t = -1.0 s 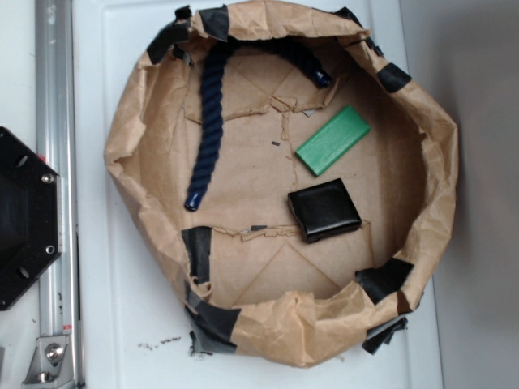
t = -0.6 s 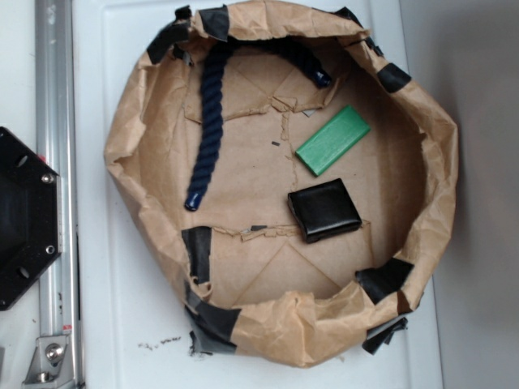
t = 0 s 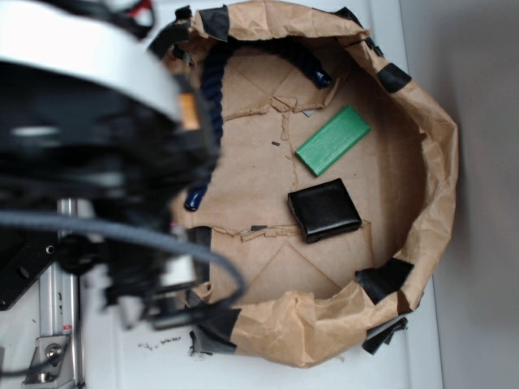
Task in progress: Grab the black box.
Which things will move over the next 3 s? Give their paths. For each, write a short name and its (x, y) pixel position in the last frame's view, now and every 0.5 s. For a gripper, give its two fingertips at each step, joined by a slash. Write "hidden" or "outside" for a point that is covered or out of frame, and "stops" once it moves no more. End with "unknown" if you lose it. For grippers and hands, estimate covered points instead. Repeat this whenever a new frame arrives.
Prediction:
robot gripper: (105, 146)/(191, 142) (232, 147)/(305, 134) (254, 155)/(327, 137) (264, 146)/(330, 123) (284, 169)/(346, 146) (309, 203)/(368, 181) (324, 223)/(381, 203)

